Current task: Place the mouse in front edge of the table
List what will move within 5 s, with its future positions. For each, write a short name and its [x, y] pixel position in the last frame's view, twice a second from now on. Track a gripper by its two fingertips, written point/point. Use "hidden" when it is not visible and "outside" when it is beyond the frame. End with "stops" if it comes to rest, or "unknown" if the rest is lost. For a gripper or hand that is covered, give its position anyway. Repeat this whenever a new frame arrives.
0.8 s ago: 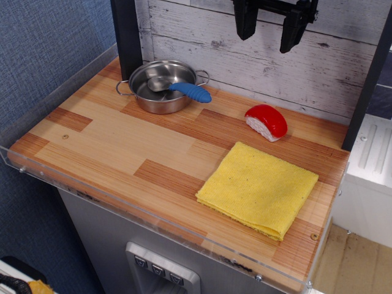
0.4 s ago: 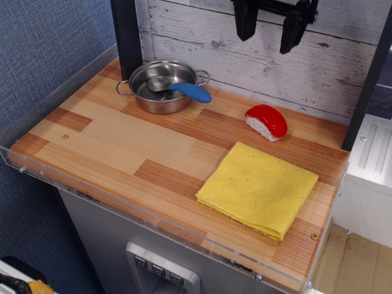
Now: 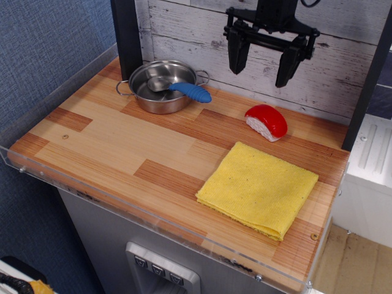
red and white toy sushi: [266, 123] [266, 123] [266, 123] [266, 123] [266, 123] [268, 122] [241, 117] [206, 112] [172, 106] [123, 110] [92, 115]
black robot gripper: [236, 73]/[280, 86] [246, 99]/[291, 101] [256, 117]/[299, 112] [258, 130]/[299, 123] [254, 138]/[292, 129] [258, 140]/[287, 132] [232, 136]/[260, 128] [197, 132]/[227, 122] [162, 127]/[194, 117] [114, 131]/[144, 120] [84, 134]/[112, 123]

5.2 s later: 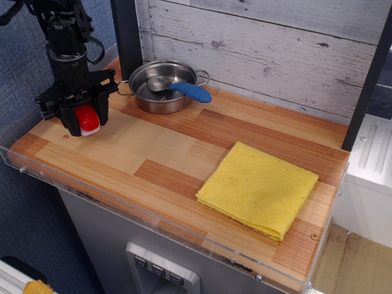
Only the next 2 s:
red and white toy sushi: [83, 117] [79, 124] stops
black robot gripper: [76, 135]/[103, 124] [72, 141]/[101, 127] [66, 132]/[102, 118] [81, 107]/[123, 98] [110, 72]/[156, 73]

